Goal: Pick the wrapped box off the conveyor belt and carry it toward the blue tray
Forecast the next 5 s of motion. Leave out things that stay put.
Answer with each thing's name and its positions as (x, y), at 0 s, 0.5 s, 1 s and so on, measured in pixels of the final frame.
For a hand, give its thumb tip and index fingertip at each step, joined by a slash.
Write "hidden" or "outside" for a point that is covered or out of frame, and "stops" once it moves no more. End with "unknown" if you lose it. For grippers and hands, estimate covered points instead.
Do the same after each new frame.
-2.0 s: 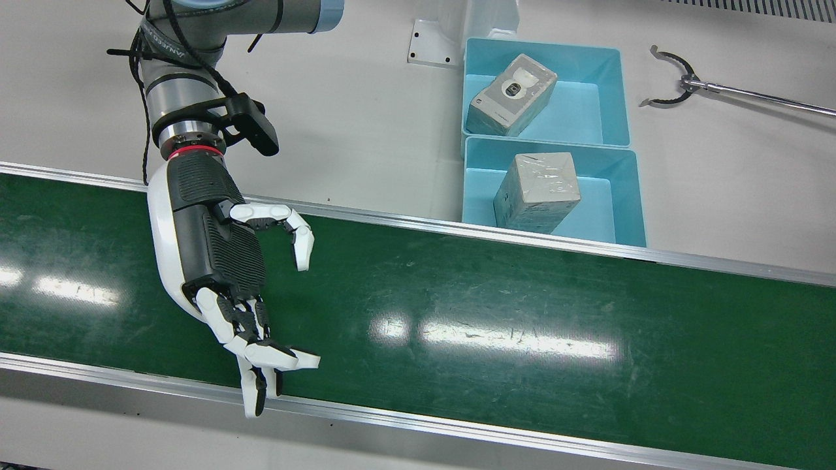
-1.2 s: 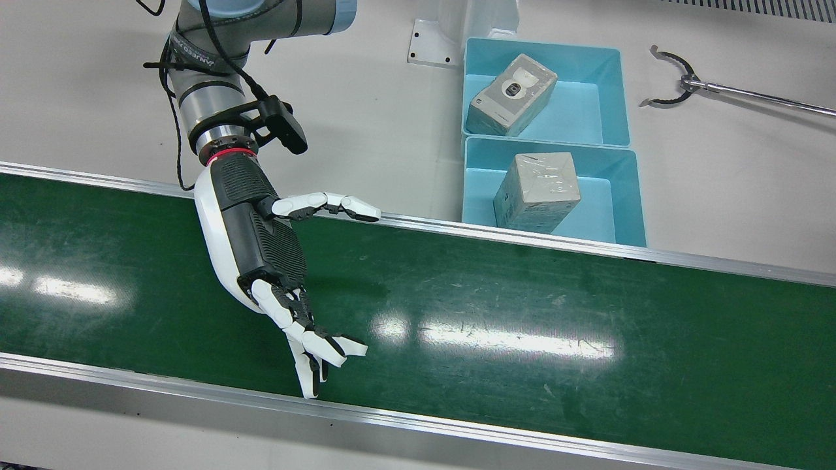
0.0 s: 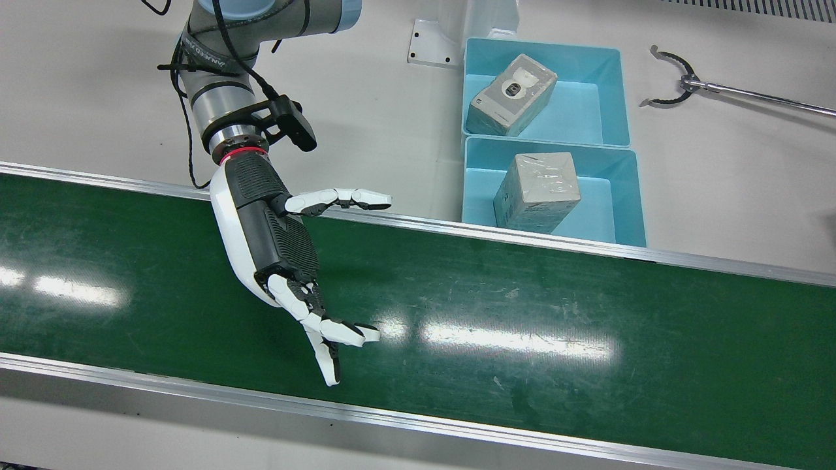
large white plastic-wrapped box: hidden hidden hidden hidden hidden hidden hidden (830, 359) (823, 354) (817, 350) (807, 345)
white and black five-fingered robot hand: (389, 202)/(362, 342) (387, 196)/(362, 337) (383, 205)/(365, 329) (380, 215)/(369, 320) (366, 223)/(356, 299) (349, 231)/(340, 275) (361, 202)/(343, 303) (369, 177)/(344, 331) (358, 180)/(332, 334) (346, 182)/(319, 336) (344, 182)/(316, 326)

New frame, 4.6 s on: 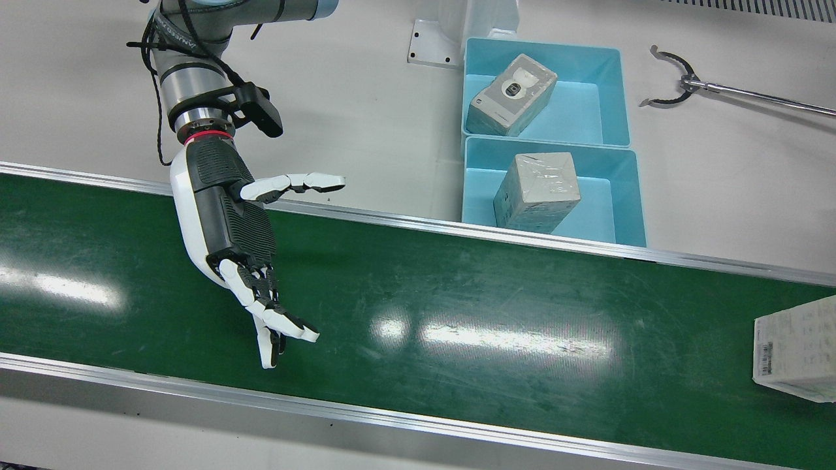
large white plastic-wrapped box: (815, 349) (804, 344) (790, 340) (774, 337) (757, 334) (732, 330) (705, 327) (678, 323) (646, 319) (612, 314) (588, 311)
white and black five-fingered robot hand: (344, 183)/(316, 337) (344, 181)/(315, 322) (343, 179)/(314, 311) (340, 176)/(311, 305) (338, 173)/(309, 299) (338, 172)/(310, 294) (339, 172)/(311, 290) (341, 171)/(313, 286) (340, 174)/(315, 298) (340, 177)/(317, 316) (343, 186)/(321, 321)

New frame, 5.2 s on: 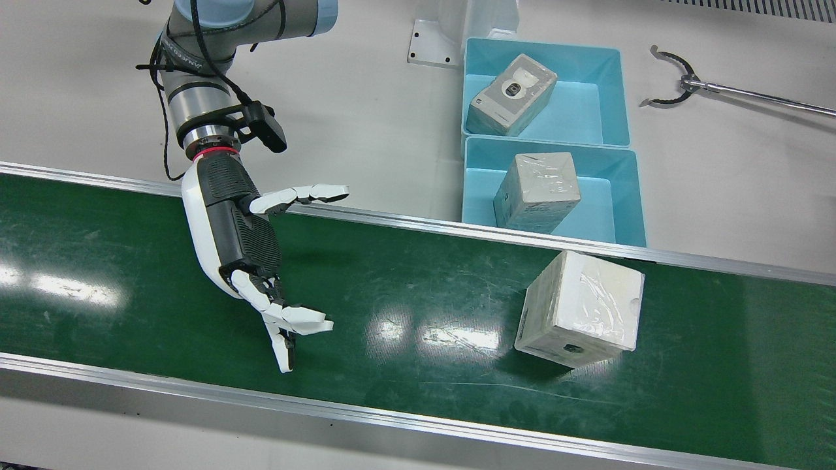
large white plastic-wrapped box: (580, 309) (550, 305) (525, 302) (501, 298) (476, 294) (449, 290) (421, 286) (393, 283) (387, 279) (388, 276) (391, 267)
white and black five-fingered robot hand: (346, 192)/(324, 319) (348, 196)/(324, 322) (347, 202)/(319, 328) (345, 208)/(314, 333) (347, 212)/(317, 329) (352, 207)/(323, 326) (362, 189)/(335, 326) (372, 197)/(345, 323) (372, 206)/(360, 318) (369, 215)/(377, 311) (367, 216)/(392, 299)

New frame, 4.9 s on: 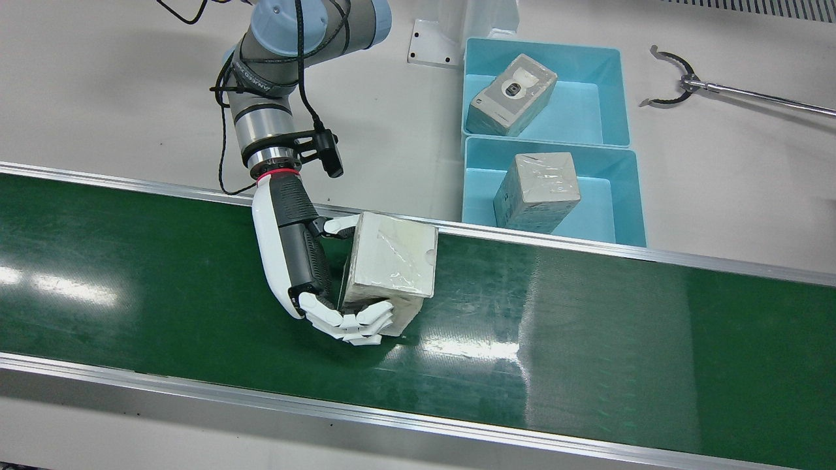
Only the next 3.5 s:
large white plastic-wrapped box: (389, 273) (403, 234) (449, 200) (504, 168) (559, 135) (547, 141) (516, 158) (496, 168)
grey plastic-wrapped box: (537, 192) (537, 192) (543, 193) (552, 194) (560, 196) (563, 198) stops
white and black five-fingered robot hand: (366, 222)/(391, 305) (374, 184)/(399, 263) (421, 154)/(448, 229) (479, 125)/(507, 196) (536, 96)/(567, 164) (547, 67)/(577, 151) (545, 36)/(573, 143) (543, 17)/(571, 138)

